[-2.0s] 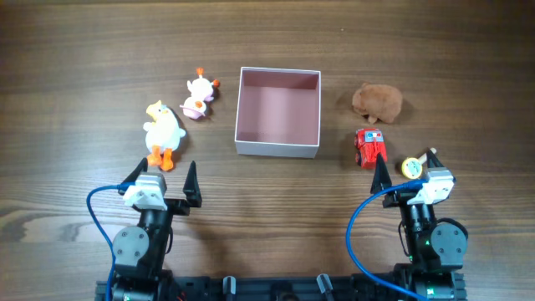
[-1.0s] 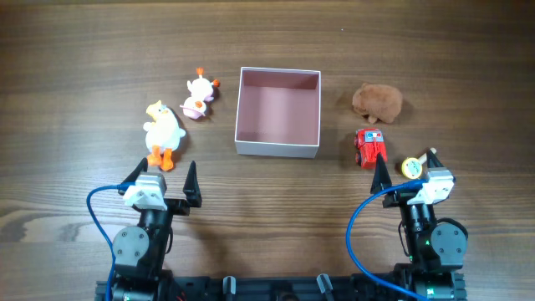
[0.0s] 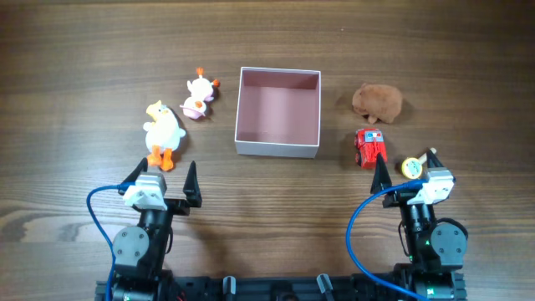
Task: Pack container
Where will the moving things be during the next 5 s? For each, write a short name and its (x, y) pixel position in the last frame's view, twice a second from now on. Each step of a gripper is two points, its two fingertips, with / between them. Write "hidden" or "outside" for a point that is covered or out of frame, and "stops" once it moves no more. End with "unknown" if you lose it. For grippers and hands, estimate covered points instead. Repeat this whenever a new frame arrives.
brown plush animal: (378, 102) (378, 102) (378, 102) (378, 102) (378, 102) (378, 102) (380, 100) (384, 95) hidden (295, 89) (295, 94)
robot's right gripper: (381, 155)/(426, 151) (383, 154)/(428, 152) (389, 110)/(436, 109) (371, 75)/(412, 77) (359, 99)/(395, 98) (368, 98)/(404, 85) (364, 107)/(393, 89) (390, 81)/(393, 79) (307, 69)/(309, 64) (283, 83)/(284, 78) (288, 90)/(289, 84)

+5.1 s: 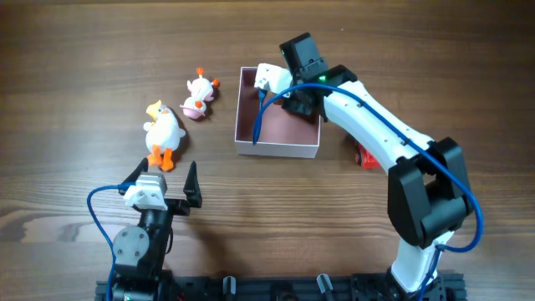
red toy truck: (370, 148) (370, 148) (370, 148) (370, 148) (370, 148) (370, 148) (370, 148) (370, 148) (370, 148) (372, 147) (350, 131)
robot's right gripper: (290, 90)/(292, 85) (295, 89)/(296, 83) (290, 99)/(296, 78) (290, 102)/(297, 74) (293, 86)/(305, 55) (351, 108)/(387, 98) (357, 136)/(393, 129) (355, 148)/(392, 145) (354, 152)/(386, 149) (359, 151)/(381, 149) (360, 134)/(384, 133)

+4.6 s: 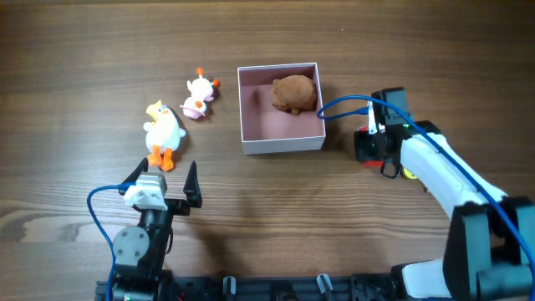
red toy truck: (372, 146) (345, 128) (317, 109) (300, 105) (303, 117) (303, 117) (302, 116) (304, 121) (304, 123) hidden hidden
robot's right gripper: (360, 148)/(382, 146) (355, 132)/(379, 129) (318, 102)/(343, 96) (289, 109)/(312, 103) (292, 120)/(315, 114) (295, 127)/(318, 121) (291, 118)/(314, 114) (292, 123)/(314, 119) (288, 124)/(317, 118) (282, 110)/(286, 109) (269, 128)/(269, 128)

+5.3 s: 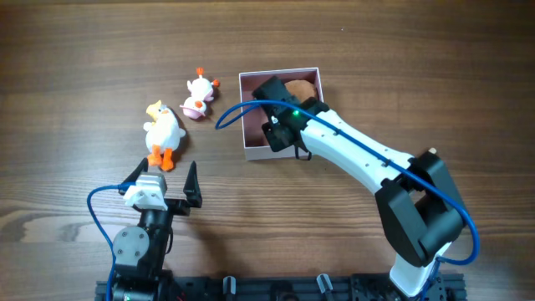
robot's left gripper: (144, 159)/(190, 162) (144, 159)/(190, 162) (144, 159)/(190, 162) (144, 159)/(190, 162) (144, 159)/(190, 162) (144, 159)/(190, 162) (144, 159)/(190, 162) (146, 157)/(192, 162) (131, 138)/(182, 140) (154, 128)/(196, 131) (129, 128)/(169, 122)
robot's right gripper: (284, 132)/(284, 132) (295, 130)/(296, 130) (288, 122)/(288, 122) (299, 117)/(300, 116) (285, 112)/(296, 107) (393, 96)/(443, 104) (402, 97)/(451, 109) stops

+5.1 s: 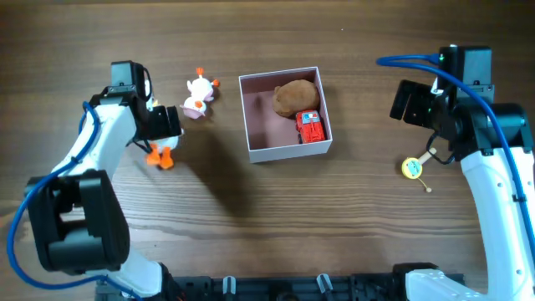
white plush duck with yellow hat: (162, 134) (184, 121) (249, 87) (276, 115) (269, 122) (265, 123) (263, 127) stops
small plush duck with pink hat: (199, 95) (199, 95) hidden (199, 95) (199, 95) (199, 95) (199, 95) (199, 95) (199, 95) (199, 95) (210, 64)
robot's left gripper: (133, 132)/(172, 126) (154, 116)/(156, 116) (249, 85)/(251, 85) (283, 114)/(285, 114) (263, 114)/(266, 114) (263, 117)/(266, 117) (250, 121)/(277, 123) (221, 90)/(251, 88) (166, 76)/(197, 74) (188, 99)/(205, 101) (210, 71)/(210, 71)

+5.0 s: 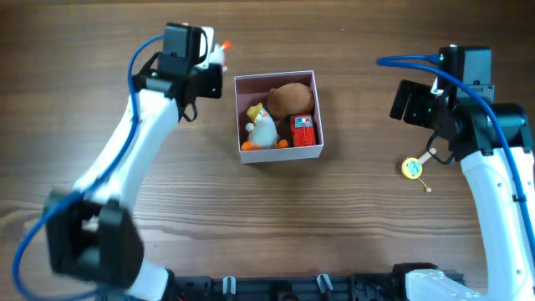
small plush duck with pink hat: (210, 64) (253, 80) hidden hidden hidden (257, 103) stops
robot's left gripper: (210, 71)/(210, 71) (266, 84)/(266, 84) (257, 104)/(258, 104) (245, 98)/(271, 102) (206, 78)/(244, 79) (125, 90)/(166, 71) stops
robot's right gripper: (402, 97)/(450, 109) (402, 97)/(451, 109) (402, 97)/(450, 109) (402, 97)/(450, 109) (402, 97)/(450, 109) (402, 97)/(450, 109) (398, 84)/(444, 99) (424, 114)/(447, 150) (424, 122)/(443, 156) (416, 135)/(433, 169) (422, 150)/(427, 162)

